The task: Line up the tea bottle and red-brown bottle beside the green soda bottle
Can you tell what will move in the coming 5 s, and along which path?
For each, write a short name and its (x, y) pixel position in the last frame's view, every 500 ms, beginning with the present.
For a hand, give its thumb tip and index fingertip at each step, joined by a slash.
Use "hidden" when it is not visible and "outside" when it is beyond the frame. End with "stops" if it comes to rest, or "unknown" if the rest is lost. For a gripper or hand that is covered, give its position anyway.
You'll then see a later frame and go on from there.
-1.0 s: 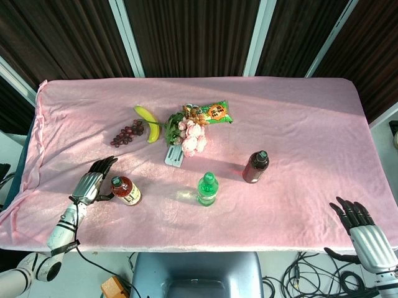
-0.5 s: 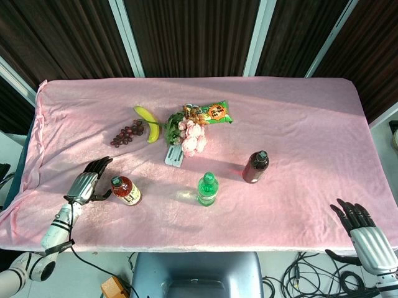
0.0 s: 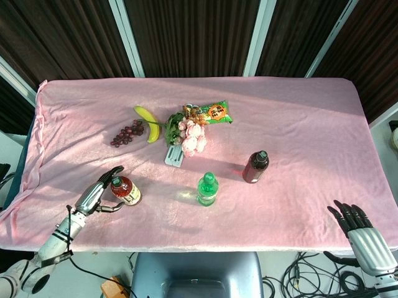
amber tea bottle with cream label: (126, 191) (132, 189) (130, 189) (134, 190) (167, 190) (179, 189) (183, 190) (183, 192) (182, 191) (173, 190) (176, 192)
left robot hand: (124, 202)/(124, 168) (142, 198)/(138, 163) (139, 197)/(139, 180) (144, 196)/(144, 180) (178, 198)/(175, 179) (190, 198)/(186, 178) (193, 198)/(191, 179) (193, 200)/(192, 181) (191, 199)/(192, 175) (170, 197)/(165, 160) (101, 208)/(93, 173)
right robot hand: (323, 252)/(327, 207) (326, 253)/(329, 207) (323, 255)/(326, 209) (322, 256)/(323, 210) (320, 258)/(320, 212) (320, 260)/(319, 214) (321, 260)/(320, 214) (321, 260)/(320, 214) (320, 260)/(320, 214) (321, 258)/(322, 212) (319, 230)/(326, 186)

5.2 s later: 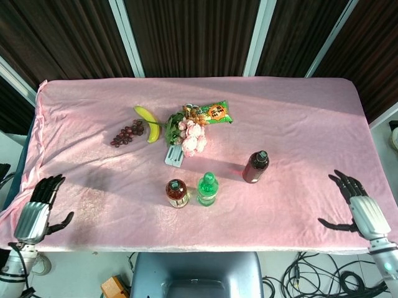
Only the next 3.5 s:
dark red-brown bottle: (256, 167) (256, 167) (257, 168) (250, 178) (238, 192) (232, 193) stops
left robot hand: (73, 212)/(65, 178) (58, 214)/(49, 179) (60, 214)/(51, 179) (62, 215)/(53, 180) (62, 214)/(53, 179) (62, 215)/(54, 180) (61, 215)/(54, 180) (57, 217)/(50, 182)
right robot hand: (318, 219)/(328, 175) (277, 183)/(286, 146) (253, 172)/(258, 149) (243, 182)/(247, 164) (230, 198)/(234, 178) (225, 199)/(228, 175) (231, 202)/(232, 163) (252, 212)/(249, 170)

